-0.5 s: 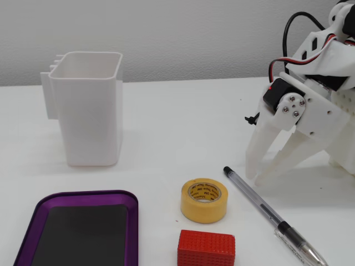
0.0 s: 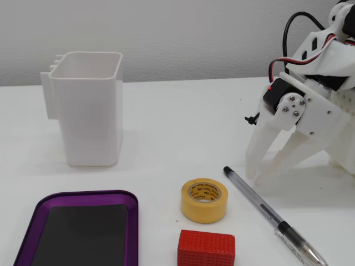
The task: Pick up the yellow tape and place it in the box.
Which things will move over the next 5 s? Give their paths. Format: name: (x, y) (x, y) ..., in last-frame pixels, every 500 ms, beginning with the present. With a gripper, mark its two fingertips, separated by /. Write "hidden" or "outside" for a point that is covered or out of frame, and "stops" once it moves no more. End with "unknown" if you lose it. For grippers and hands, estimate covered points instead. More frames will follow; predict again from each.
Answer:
yellow tape roll: (204, 201) (204, 201) (204, 201) (204, 201) (204, 201) (204, 201) (204, 201) (205, 201) (197, 192) (151, 141) (98, 168)
white robot gripper: (250, 177)/(257, 185) (250, 177)/(257, 185) (250, 177)/(257, 185) (247, 175)/(254, 182) (232, 162)/(240, 169) (218, 170)/(237, 169) (209, 181)/(235, 175) (210, 196)/(234, 190) (202, 197)/(224, 194) (159, 145)/(175, 154) (108, 174)/(124, 185)

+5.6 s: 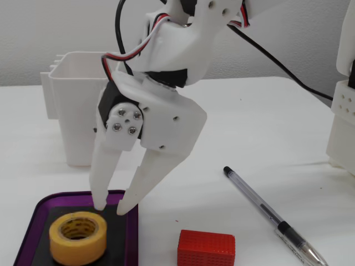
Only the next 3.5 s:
white robot gripper: (100, 208)/(120, 214) (99, 136)/(131, 146) (227, 49)/(248, 68) (229, 163)/(246, 173) (239, 176)/(248, 185) (241, 177)/(248, 185) stops

